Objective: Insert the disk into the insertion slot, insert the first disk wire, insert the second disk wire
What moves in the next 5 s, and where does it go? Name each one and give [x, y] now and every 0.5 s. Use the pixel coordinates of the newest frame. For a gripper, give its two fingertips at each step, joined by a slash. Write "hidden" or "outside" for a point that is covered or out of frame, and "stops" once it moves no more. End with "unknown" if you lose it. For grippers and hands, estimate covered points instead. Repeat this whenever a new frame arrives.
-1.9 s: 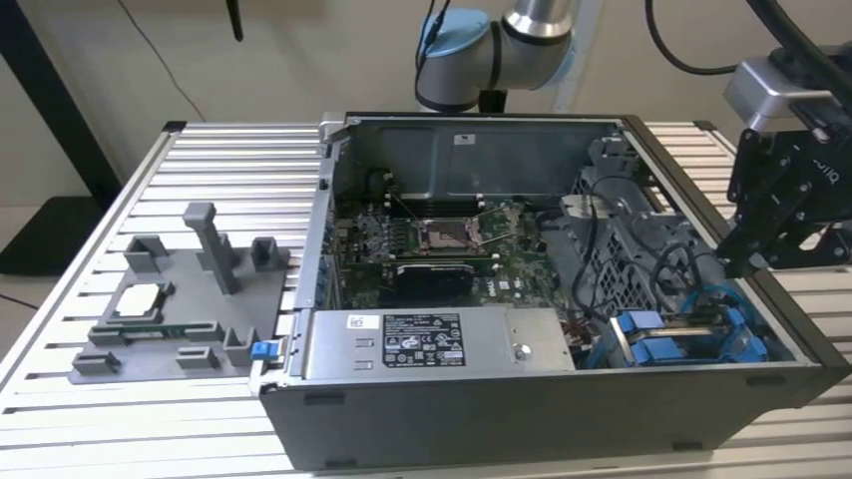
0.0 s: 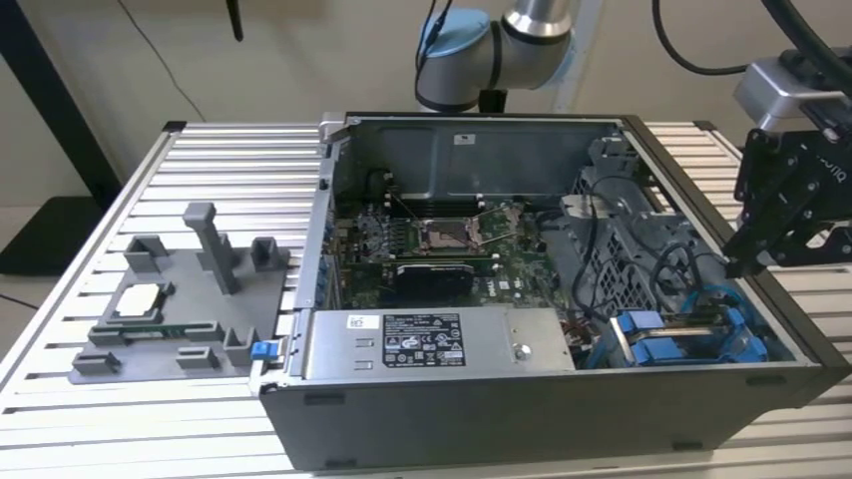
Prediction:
gripper: [726, 214]/[776, 294] [726, 217]/[776, 296] [724, 222]/[773, 300] [726, 244]/[754, 290] [734, 271]/[734, 271] [734, 269]/[734, 269] [734, 266]/[734, 266] [734, 259]/[734, 259] [734, 251]/[734, 251] [735, 243]/[735, 243] [734, 238]/[734, 238]

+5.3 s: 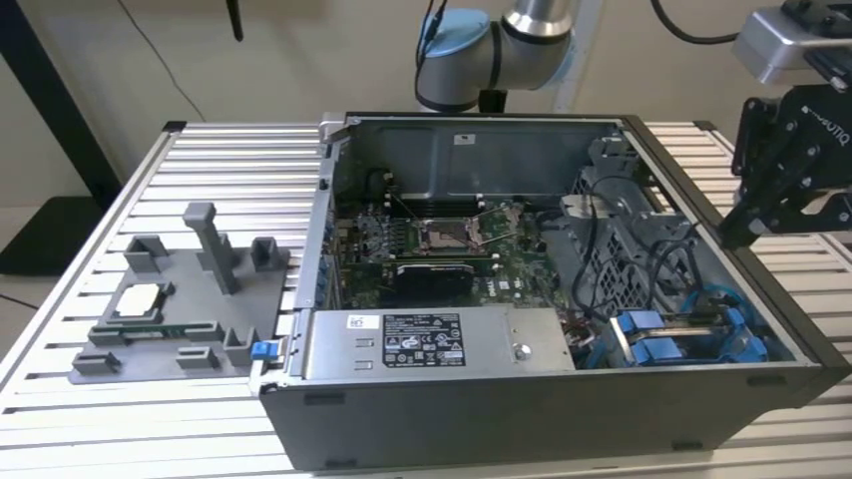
black disk cable: [654, 246] [651, 244] [649, 243] [646, 242] [644, 241] [642, 240] stops
gripper: [733, 235]/[733, 235] [731, 232]/[731, 232] [725, 232]/[725, 232] [720, 232]/[720, 232] [716, 232]/[716, 232] [711, 233]/[711, 233] [706, 234]/[706, 234] [701, 234]/[701, 234] [700, 234]/[700, 234] [698, 236]/[698, 236] [694, 243]/[694, 243]

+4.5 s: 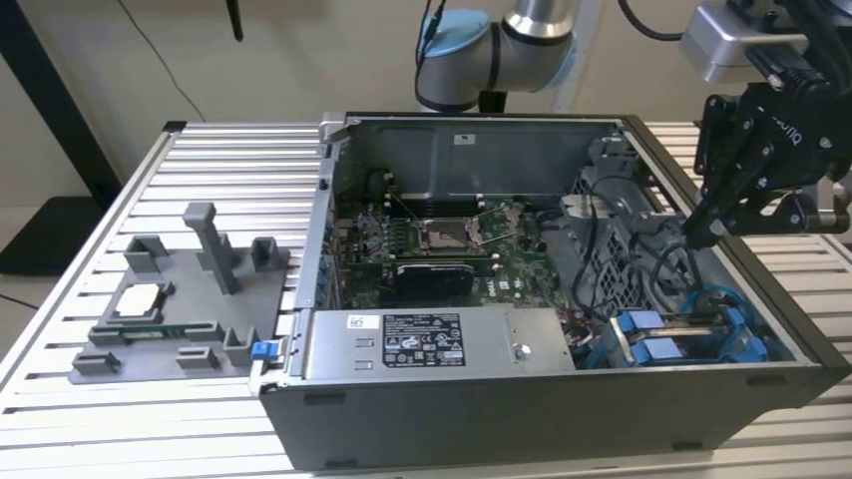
gripper: [698, 236]/[698, 236] [694, 243]/[694, 243] [691, 254]/[691, 254] [691, 265]/[691, 265] [691, 275]/[691, 275] [690, 281]/[690, 281] stops

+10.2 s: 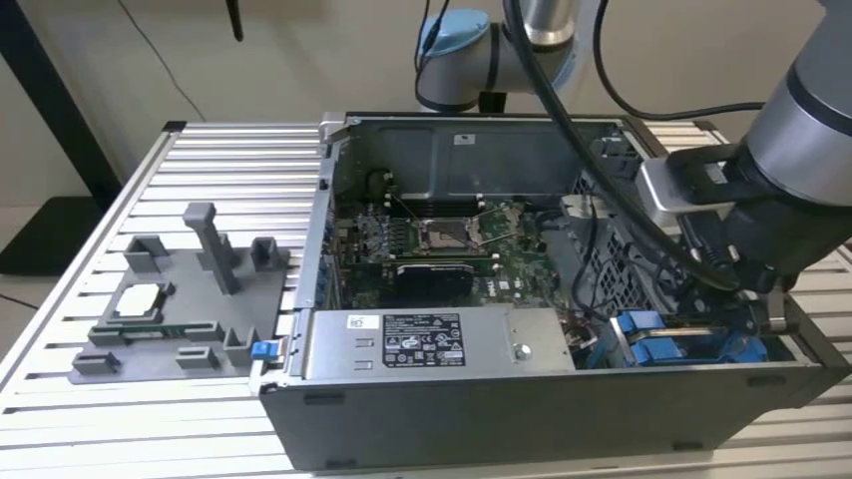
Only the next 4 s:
gripper: [690, 302]/[690, 302] [689, 304]/[689, 304] [689, 305]/[689, 305] [689, 306]/[689, 306] [687, 308]/[687, 308] [681, 290]/[696, 327] [682, 250]/[720, 340] [691, 236]/[732, 327] [699, 224]/[742, 315]

